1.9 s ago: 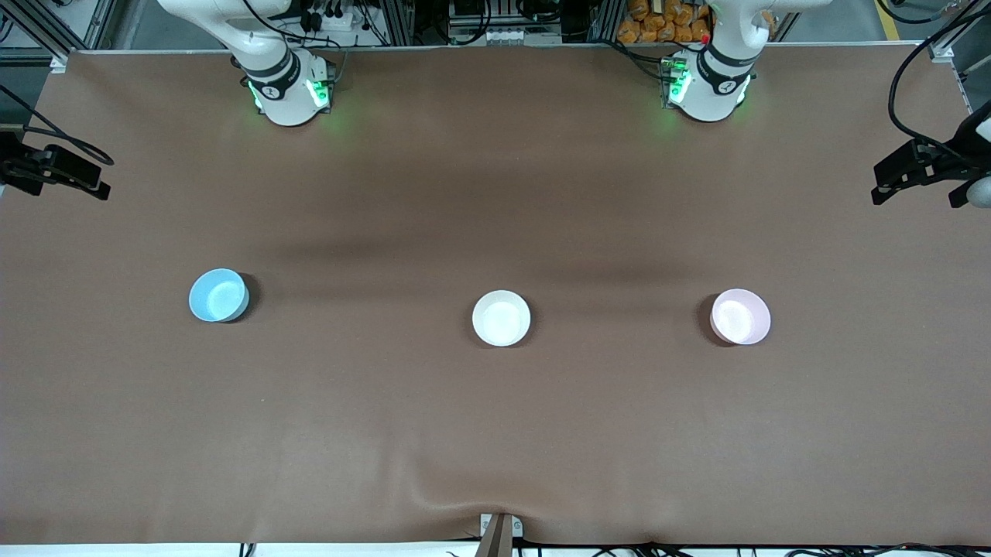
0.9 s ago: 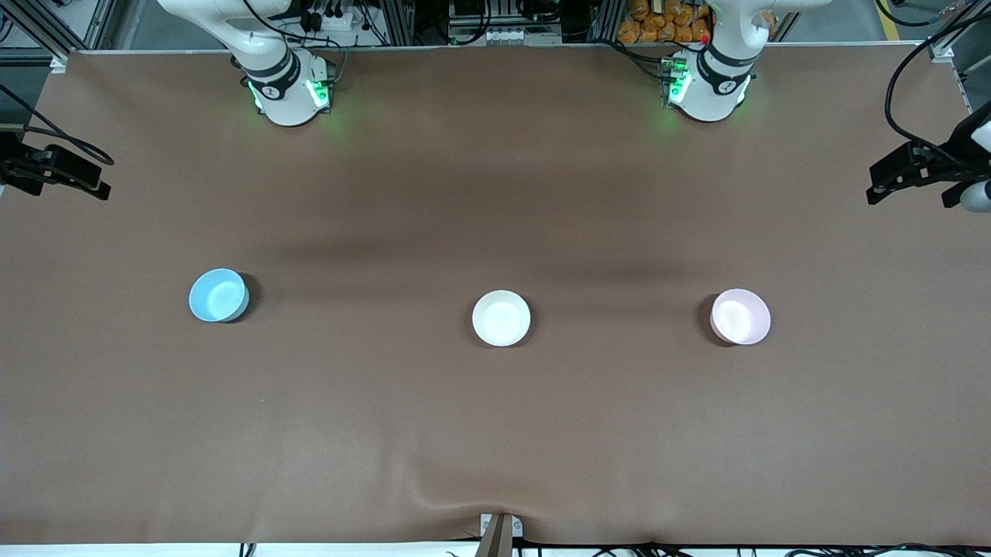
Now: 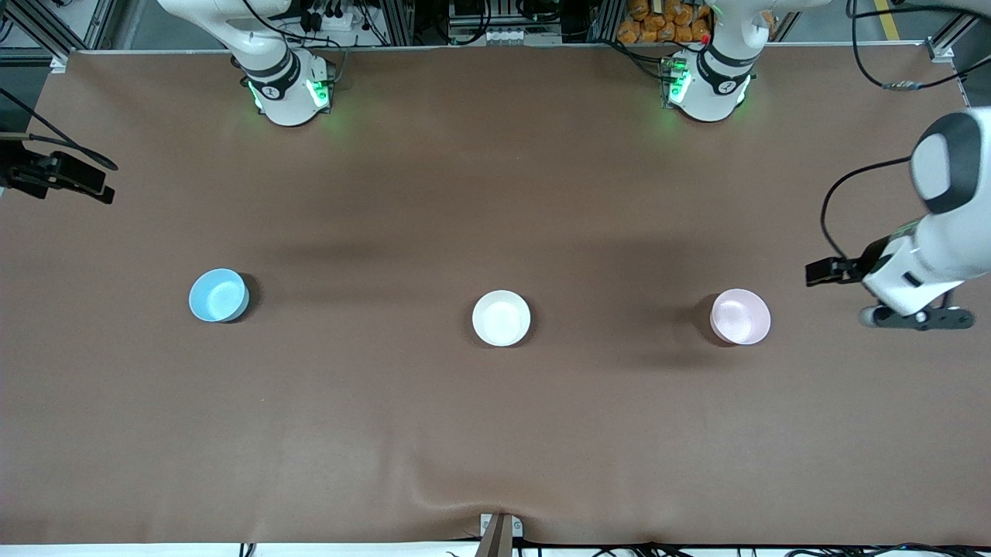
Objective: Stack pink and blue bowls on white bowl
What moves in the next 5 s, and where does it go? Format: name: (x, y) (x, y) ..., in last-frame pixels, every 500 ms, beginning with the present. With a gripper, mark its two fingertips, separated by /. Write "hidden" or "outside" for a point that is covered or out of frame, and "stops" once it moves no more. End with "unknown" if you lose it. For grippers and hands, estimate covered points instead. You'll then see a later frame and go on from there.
blue bowl: (218, 296) (218, 296) (218, 296) (218, 296) (218, 296) (218, 296) (217, 297) (216, 299) (215, 300) (215, 297) (243, 291)
pink bowl: (740, 317) (740, 317) (740, 317) (740, 317) (739, 320) (718, 328) (650, 325) (574, 319) (503, 314) stops
robot's left gripper: (809, 283)/(862, 283) (775, 298)/(821, 299) (758, 319)/(795, 322) (762, 322)/(775, 323) (762, 324)/(768, 325) (747, 332)/(748, 332) (678, 329)/(679, 329) (582, 310)/(583, 310) (535, 310)/(536, 310) (530, 317)/(531, 317) (524, 314)/(525, 314)
robot's right gripper: (49, 193)/(110, 198) (87, 217)/(143, 221) (124, 248)/(175, 252) (144, 304)/(192, 302) (147, 311)/(191, 306) (167, 298)/(207, 294) (174, 292)/(212, 289) (187, 294)/(206, 293) (190, 302)/(191, 302) (189, 305)/(190, 305) (213, 282)/(214, 283)

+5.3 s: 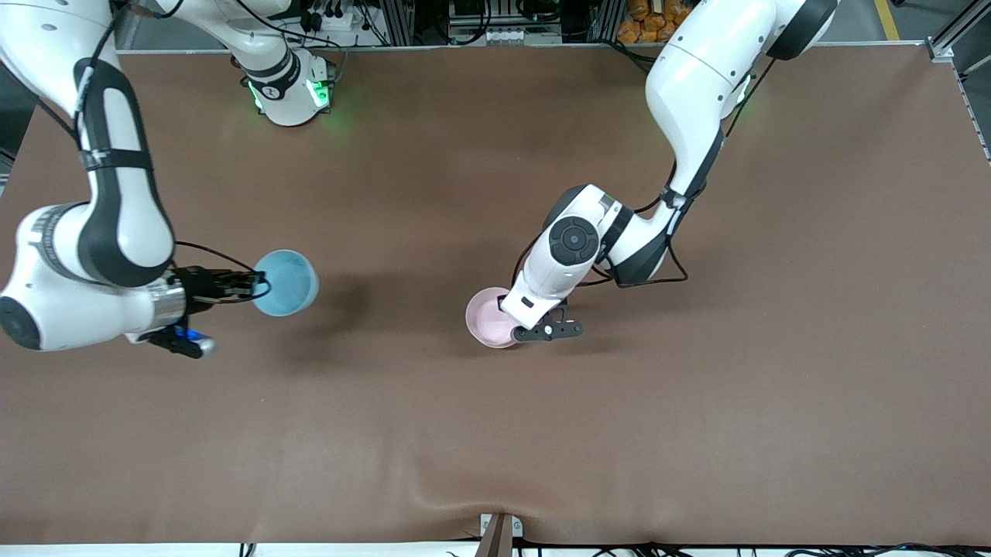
blue bowl: (285, 283) (334, 284) (386, 287) (440, 292) (472, 301) (484, 313) (490, 317) stops
robot's left gripper: (520, 314)/(521, 314) (516, 313)/(526, 312) (527, 327)/(568, 320) (611, 331)/(660, 323) (705, 338)/(757, 332) (783, 289)/(842, 287) (842, 221)/(908, 218) (885, 154)/(958, 150) (901, 174)/(974, 170) (885, 179)/(955, 176) (882, 179)/(952, 177)
robot's right gripper: (261, 275)/(262, 275) (312, 283)/(313, 284) (352, 284)/(354, 284) (425, 282)/(426, 282) (466, 285)/(468, 286) (466, 307)/(467, 308) (471, 306)/(472, 307) (466, 305)/(476, 310) (453, 303)/(487, 319) (414, 312)/(455, 325) (275, 308)/(318, 315)

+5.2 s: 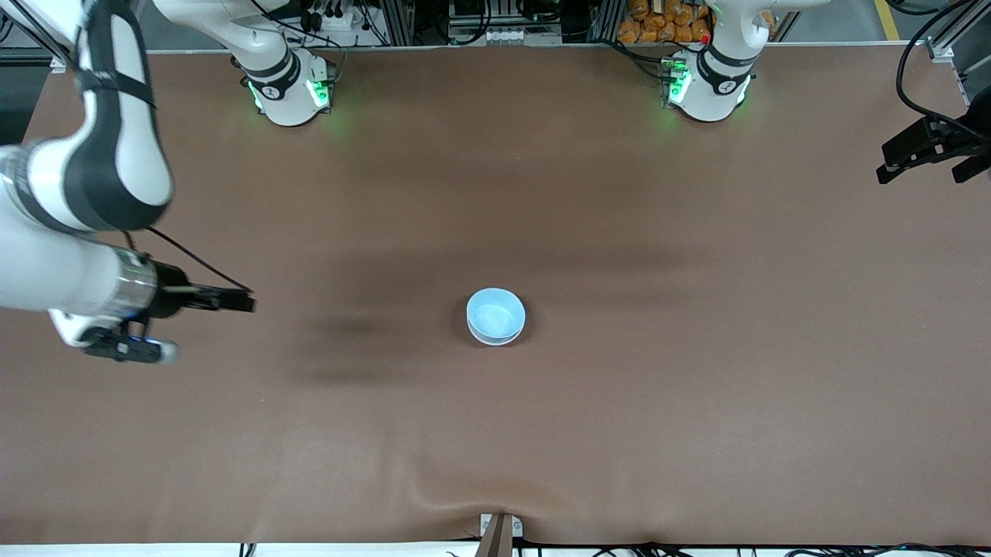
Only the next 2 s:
robot's right gripper: (205, 301)/(251, 305) (126, 250)/(178, 251) (83, 221)/(136, 222) (58, 208)/(118, 209) (47, 207)/(108, 208)

